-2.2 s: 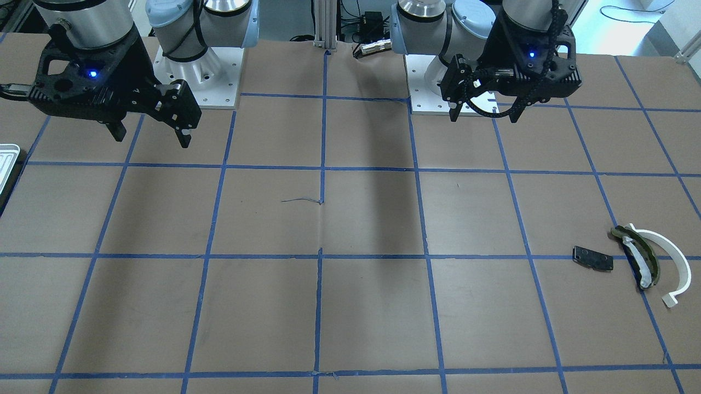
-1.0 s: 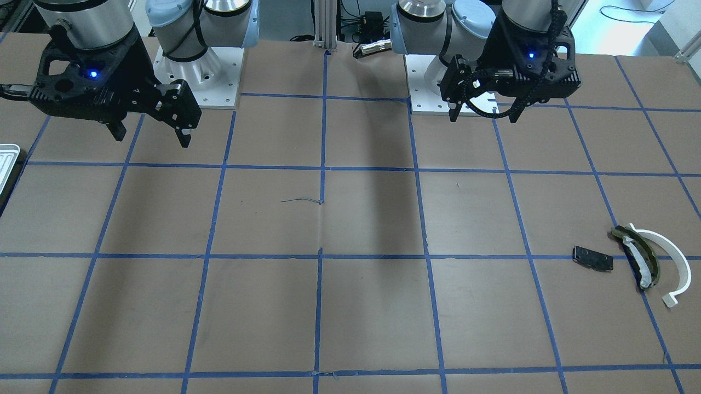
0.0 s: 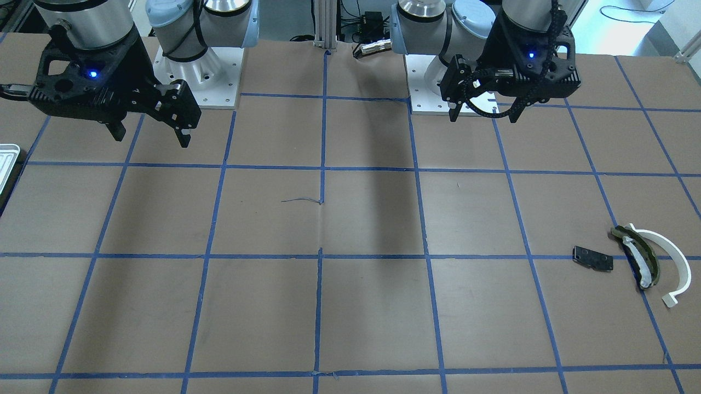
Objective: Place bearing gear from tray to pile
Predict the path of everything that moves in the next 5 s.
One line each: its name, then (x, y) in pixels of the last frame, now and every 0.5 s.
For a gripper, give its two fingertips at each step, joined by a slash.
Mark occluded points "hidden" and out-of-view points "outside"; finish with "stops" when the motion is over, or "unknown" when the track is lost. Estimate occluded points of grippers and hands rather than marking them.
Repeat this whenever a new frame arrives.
robot's right gripper: (184, 143)/(124, 137) (145, 145)/(81, 142) (7, 145)/outside outside outside outside outside outside outside outside outside

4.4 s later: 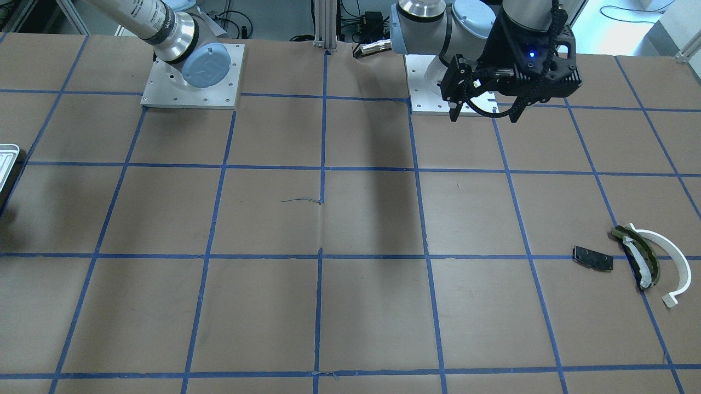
robot's left gripper: (509, 120)/(454, 118) (509, 120)/(455, 118) (509, 120)/(455, 119) (510, 121)/(456, 120) (510, 122)/(456, 121) (510, 122)/(456, 121) (510, 121)/(456, 120) (509, 120)/(455, 119) (507, 116)/(453, 114) (477, 148)/(428, 149) (374, 209)/(330, 209)
robot's right gripper: outside outside outside (49, 217)/(35, 217) (210, 223)/(198, 222) (309, 230)/(299, 229) (322, 237)/(309, 236) (312, 240)/(271, 241) (197, 225)/(147, 225) (56, 204)/(0, 218) outside

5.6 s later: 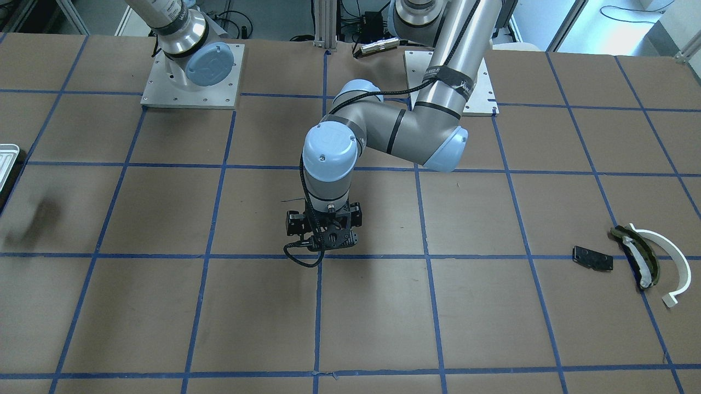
robot's left gripper: (343, 232)/(303, 237) (339, 232)/(307, 237) (338, 235)/(307, 239) (329, 239)/(316, 241) (351, 236)/(341, 237) (478, 235)/(467, 236) (563, 228)/(553, 228) (563, 227)/(554, 227) (595, 227)/(564, 227) (597, 216)/(558, 217) (559, 212)/(518, 213)
robot's right gripper: outside outside outside outside outside outside outside (16, 180)/(6, 189) (121, 191)/(111, 199) (232, 212)/(221, 217) (307, 241)/(298, 245)

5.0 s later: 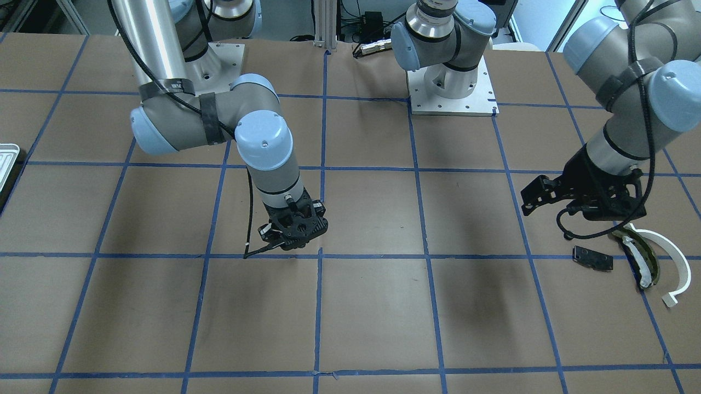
robot's left gripper: (565, 212)/(524, 212) (507, 213)/(464, 212) (465, 208)/(424, 209) (414, 210)/(373, 212) (359, 223)/(320, 225) (345, 240)/(307, 243) (342, 244)/(310, 247) (339, 245)/(314, 248) (334, 245)/(323, 246) (402, 249)/(392, 250) (524, 230)/(514, 230)
robot's right gripper: (303, 239)/(294, 244) (322, 242)/(314, 247) (320, 234)/(289, 249) (246, 196)/(199, 206) (200, 145)/(145, 146) (196, 134)/(141, 130) (196, 132)/(142, 126) (197, 132)/(142, 126) (197, 134)/(142, 128) (197, 150)/(140, 145) (194, 162)/(136, 157)

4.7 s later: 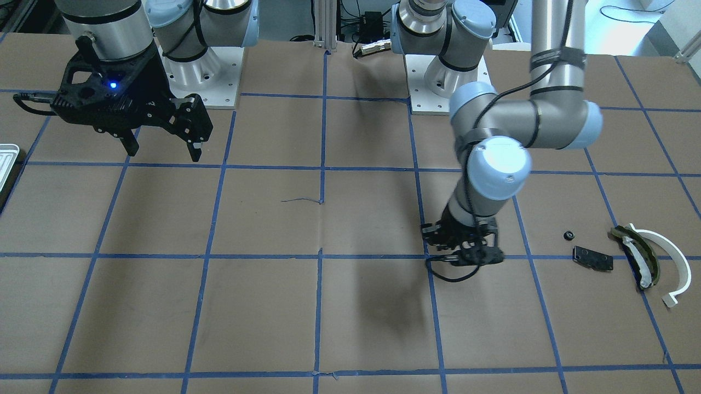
robot's left gripper: (450, 245)/(439, 246) (545, 225)/(536, 225) (557, 231)/(547, 231) (558, 236)/(549, 236) (559, 237)/(550, 237) (559, 235)/(550, 235) (559, 236)/(550, 236) (581, 240)/(554, 240) (571, 229)/(531, 230) (516, 173)/(466, 178) (509, 123)/(456, 125)

